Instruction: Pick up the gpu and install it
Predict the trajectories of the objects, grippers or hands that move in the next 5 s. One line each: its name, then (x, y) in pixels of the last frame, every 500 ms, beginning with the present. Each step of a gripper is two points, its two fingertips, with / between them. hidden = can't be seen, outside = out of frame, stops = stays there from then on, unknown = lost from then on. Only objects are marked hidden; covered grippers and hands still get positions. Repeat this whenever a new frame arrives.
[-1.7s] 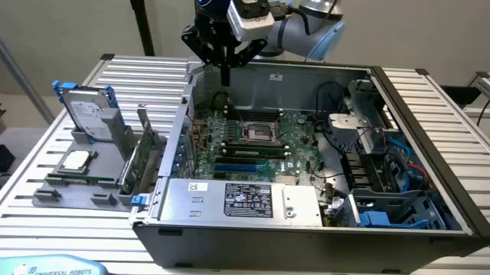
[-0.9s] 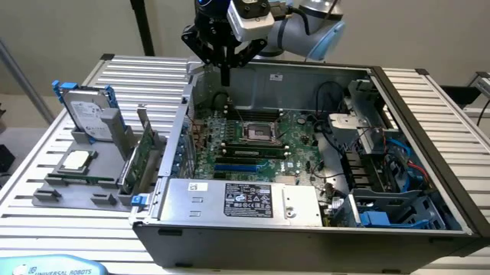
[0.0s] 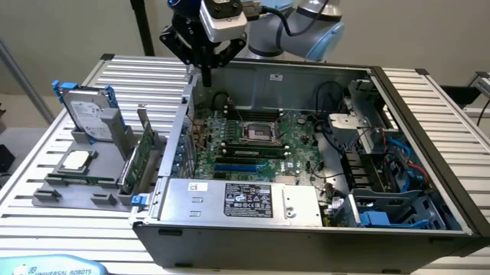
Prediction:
gripper: (208, 85)/(208, 85) (194, 86)/(194, 85) (181, 86)/(181, 86) (167, 88)/(167, 88) (153, 89)/(153, 89) (140, 91)/(140, 91) (127, 94)/(127, 94) (122, 96)/(121, 96) stops

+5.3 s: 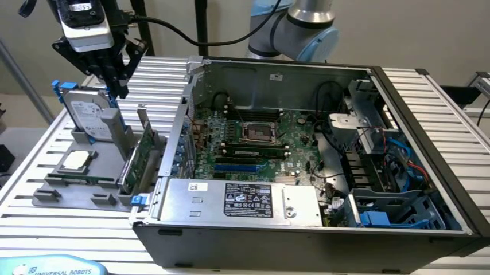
gripper: (122, 96)/(120, 96) (129, 97)/(112, 95) (130, 100)/(104, 98) (129, 106)/(103, 104) (128, 115)/(102, 113) (127, 123)/(102, 121) (129, 128)/(103, 126) (131, 132)/(106, 129) (136, 135)/(111, 133) (137, 139)/(113, 137) (139, 142)/(115, 140)

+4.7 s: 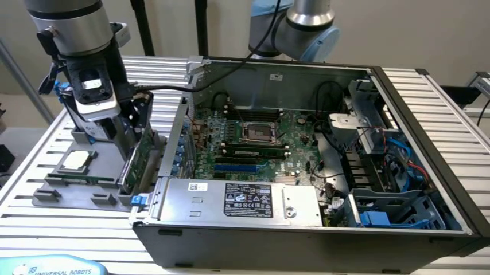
gripper: (138, 140)/(114, 138) (139, 143)/(116, 141) (140, 145)/(117, 143) (141, 147)/(118, 144) (141, 149)/(119, 147) (141, 151)/(120, 148) (143, 153)/(122, 150) (144, 156)/(123, 153) (145, 158)/(124, 155) stops

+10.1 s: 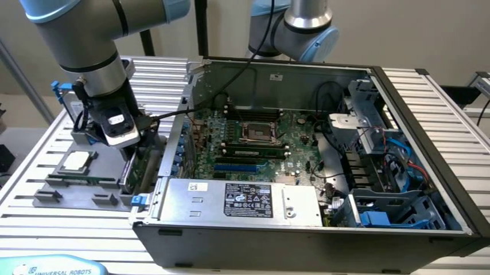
green graphics card: (138, 157) (137, 156) (135, 155) (134, 154) (131, 148) (128, 141) (127, 133) (126, 125) (132, 115) (139, 106) (151, 96)
gripper: (141, 157)/(133, 157) (141, 157)/(133, 157) (141, 157)/(132, 157) (138, 150)/(130, 150) (135, 143)/(127, 143) (133, 134)/(123, 134) (131, 126)/(121, 126) (131, 117)/(121, 116) (136, 106)/(125, 106) (146, 96)/(136, 96) (157, 84)/(146, 84)

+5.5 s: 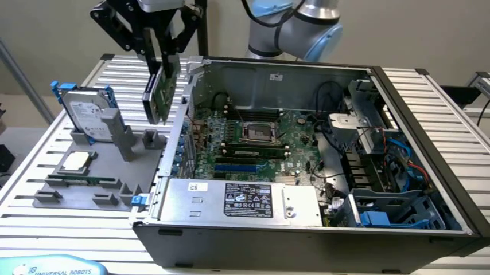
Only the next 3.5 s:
green graphics card: (162, 86) (176, 87) (190, 89) (205, 91) (221, 96) (237, 101) (252, 105) (266, 109)
gripper: (170, 75)/(158, 75) (184, 75)/(173, 74) (200, 77)/(188, 76) (215, 81)/(204, 81) (230, 86)/(219, 86) (244, 91)/(233, 91) (258, 96)/(247, 96) (271, 101)/(261, 100)

